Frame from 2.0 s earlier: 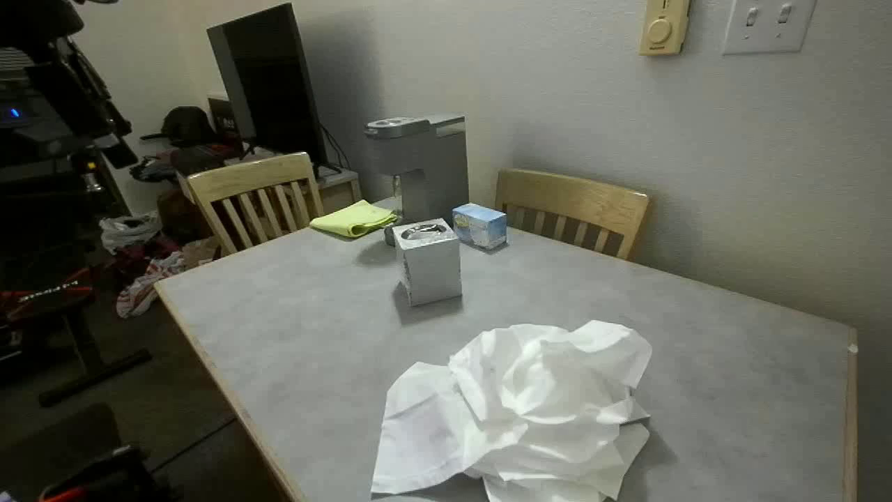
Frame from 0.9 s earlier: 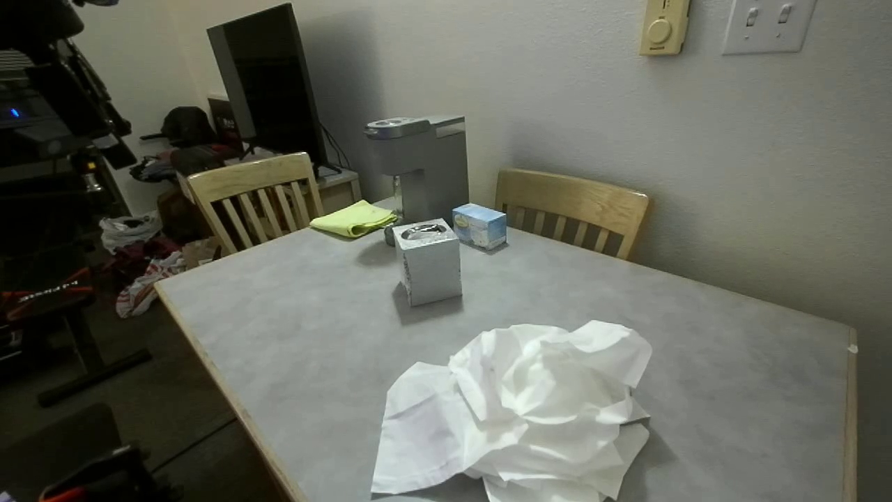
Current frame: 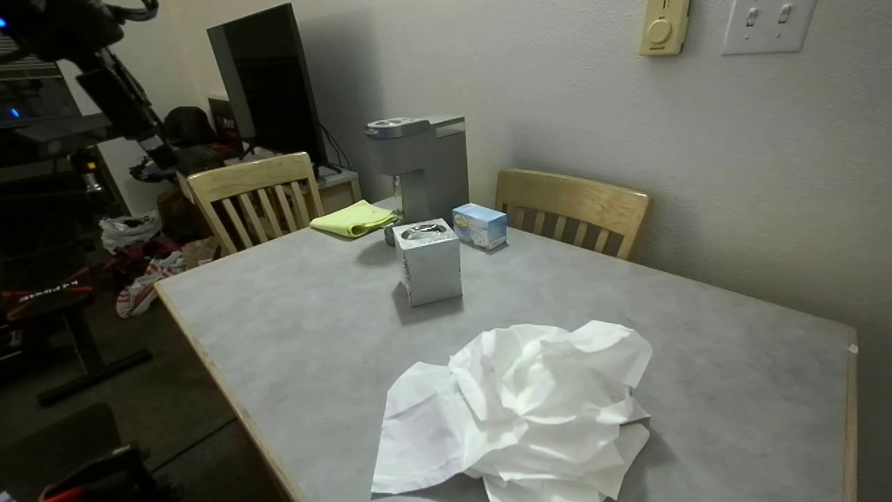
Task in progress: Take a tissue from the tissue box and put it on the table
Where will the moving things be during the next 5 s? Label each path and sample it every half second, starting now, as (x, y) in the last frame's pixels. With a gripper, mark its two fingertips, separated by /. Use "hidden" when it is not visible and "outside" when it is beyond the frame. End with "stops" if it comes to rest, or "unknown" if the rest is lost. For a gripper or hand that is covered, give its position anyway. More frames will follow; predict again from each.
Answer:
gripper: (176, 160)/(166, 137) (265, 165)/(247, 146) (303, 166)/(284, 146) (307, 168)/(287, 150) (353, 169)/(327, 157) (392, 181)/(370, 166) (405, 191)/(384, 175) (394, 213)/(382, 195) (406, 213)/(394, 194) (431, 210)/(417, 191) (441, 212)/(427, 192)

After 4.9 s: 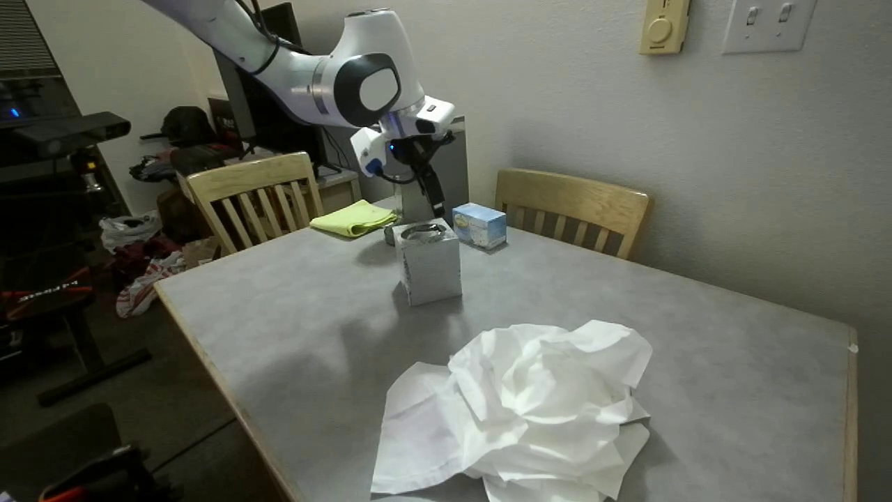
white tissue: (425, 233) (425, 233) (425, 233) (425, 233) (425, 233) (425, 233) (425, 238) (425, 236) (425, 225) (428, 206) (438, 181)
grey cube tissue box: (428, 262) (428, 262) (428, 262) (428, 262) (428, 262) (428, 262) (428, 262) (428, 262) (428, 262) (430, 260) (447, 250)
gripper: (440, 214)/(427, 194) (441, 210)/(427, 190) (436, 214)/(424, 195) (434, 214)/(428, 204) (427, 240)/(423, 231) (427, 245)/(425, 241) (425, 250)/(425, 250) (428, 242)/(428, 242) (428, 211)/(428, 211) (432, 174)/(431, 174) (441, 137)/(441, 136)

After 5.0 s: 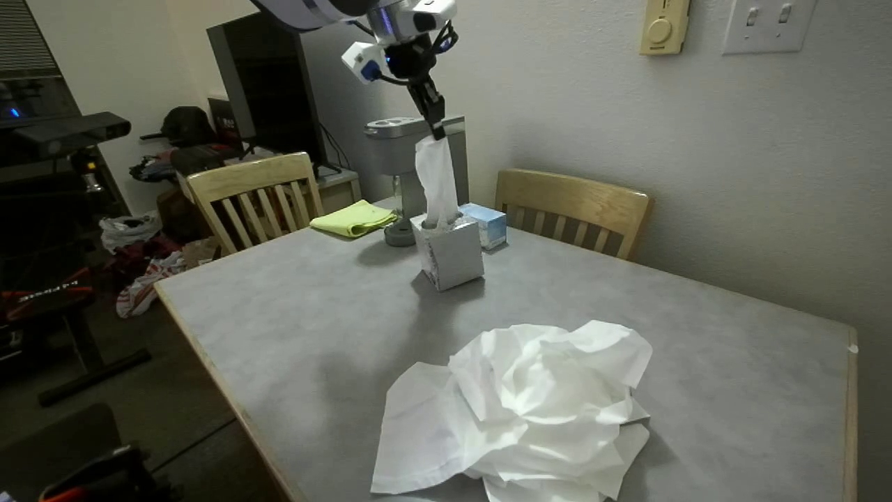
white tissue: (438, 181) (450, 164) (455, 147) (450, 140) (434, 149) (417, 158) (411, 160) (412, 156) (420, 95) (440, 100) (478, 179)
grey cube tissue box: (447, 250) (457, 235) (463, 225) (460, 223) (445, 236) (430, 248) (424, 263) (426, 280) stops
gripper: (441, 137)/(441, 136) (450, 107)/(450, 107) (454, 81)/(454, 81) (448, 63)/(448, 63) (424, 33)/(423, 33) (406, 53)/(406, 53) (409, 92)/(409, 92) (408, 80)/(408, 80) (404, 9)/(404, 9) (432, 8)/(432, 8) (512, 57)/(512, 57)

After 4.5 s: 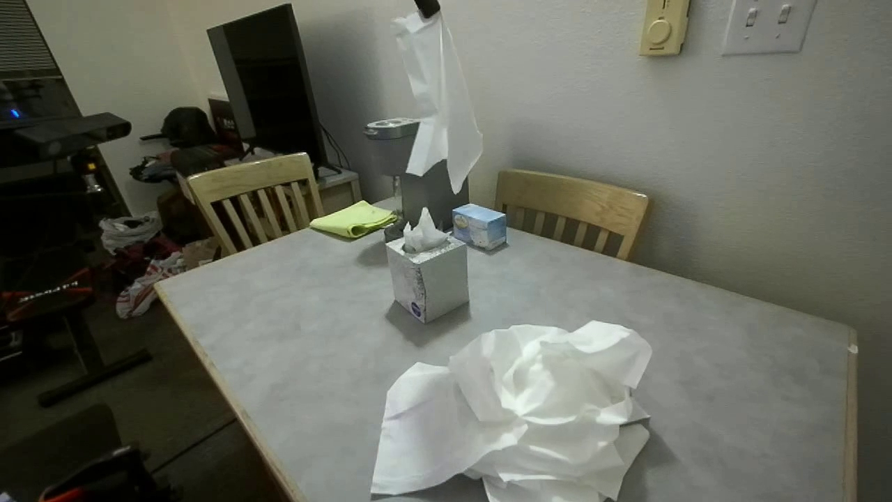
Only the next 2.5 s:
white tissue: (442, 100) (481, 185) (520, 269) (551, 319) (570, 319) (575, 313)
gripper: (437, 11)/(437, 11) (516, 60)/(516, 60) (531, 182)/(530, 181) (540, 328)/(533, 322) (557, 330)/(527, 304) (567, 250)/(523, 218)

